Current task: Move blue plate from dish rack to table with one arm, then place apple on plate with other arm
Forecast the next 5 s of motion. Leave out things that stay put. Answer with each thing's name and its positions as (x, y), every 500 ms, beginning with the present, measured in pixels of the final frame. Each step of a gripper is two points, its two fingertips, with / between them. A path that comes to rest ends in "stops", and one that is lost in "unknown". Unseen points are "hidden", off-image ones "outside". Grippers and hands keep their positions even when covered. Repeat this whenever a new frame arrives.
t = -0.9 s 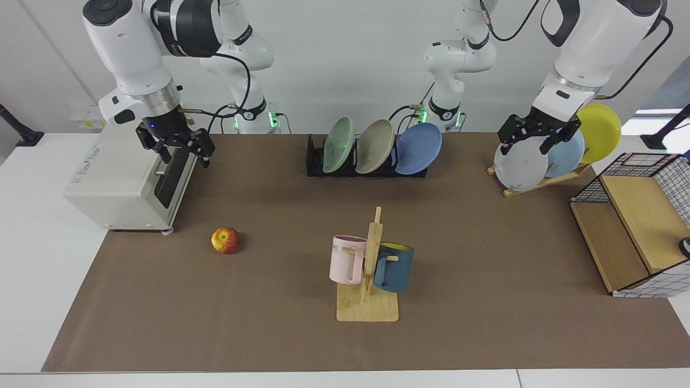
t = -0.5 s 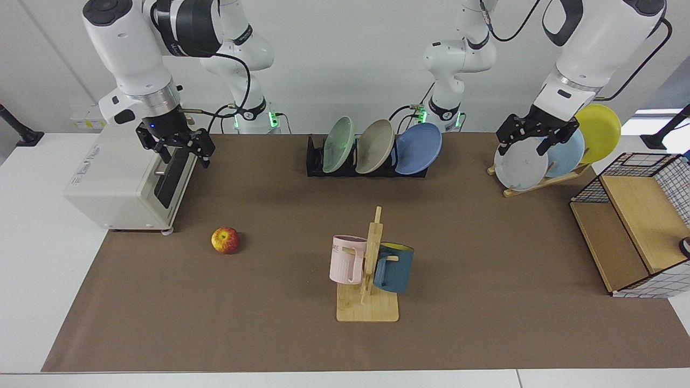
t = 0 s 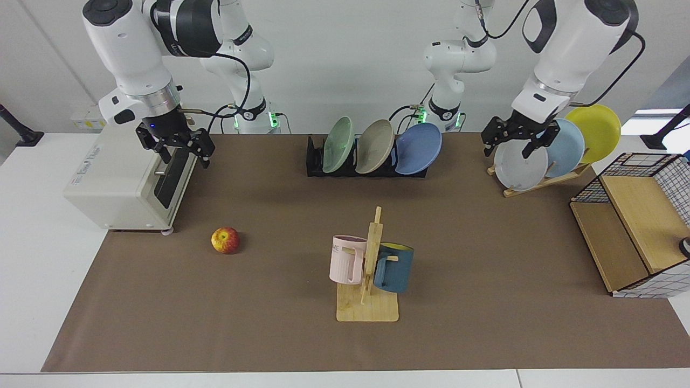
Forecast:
blue plate: (416, 149) (416, 149) (416, 149) (416, 149) (419, 149) (437, 154) (457, 176) (407, 208) (371, 216) stops
red-yellow apple: (224, 240) (224, 240) (224, 240) (224, 240) (224, 240) (225, 241) (226, 241) (226, 238) (222, 224) (217, 192) (215, 168)
robot's left gripper: (491, 155)/(526, 156) (440, 145)/(472, 144) (431, 147)/(460, 146) (428, 148)/(453, 148) (440, 149)/(442, 149) (460, 144)/(462, 144) (496, 168)/(498, 168) (432, 209)/(433, 208) (398, 213)/(399, 213) stops
robot's right gripper: (170, 162)/(206, 167) (170, 162)/(206, 167) (170, 164)/(206, 169) (191, 208)/(225, 212) (205, 240)/(237, 243) (213, 249)/(243, 251) (214, 247)/(244, 248) (218, 246)/(241, 247) (216, 233)/(241, 234) (206, 196)/(233, 196) (205, 175)/(233, 176)

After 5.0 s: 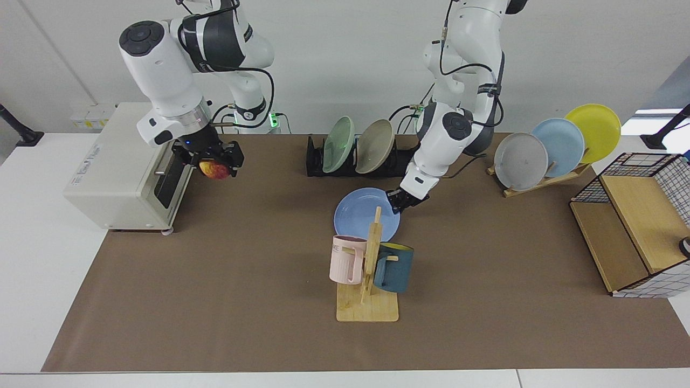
red-yellow apple: (215, 166) (243, 167) (279, 172) (327, 181) (360, 202) (364, 212) stops
robot's left gripper: (394, 213)/(397, 213) (388, 213)/(405, 212) (410, 210)/(436, 206) (465, 175)/(496, 172) (503, 149)/(537, 148) stops
robot's right gripper: (207, 175)/(235, 176) (231, 173)/(258, 175) (263, 175)/(289, 178) (319, 184)/(344, 189) (353, 207)/(375, 212) (354, 216)/(376, 222) (353, 218)/(378, 224) (350, 218)/(379, 226) (315, 217)/(349, 222) (239, 213)/(275, 216) (187, 186)/(224, 187)

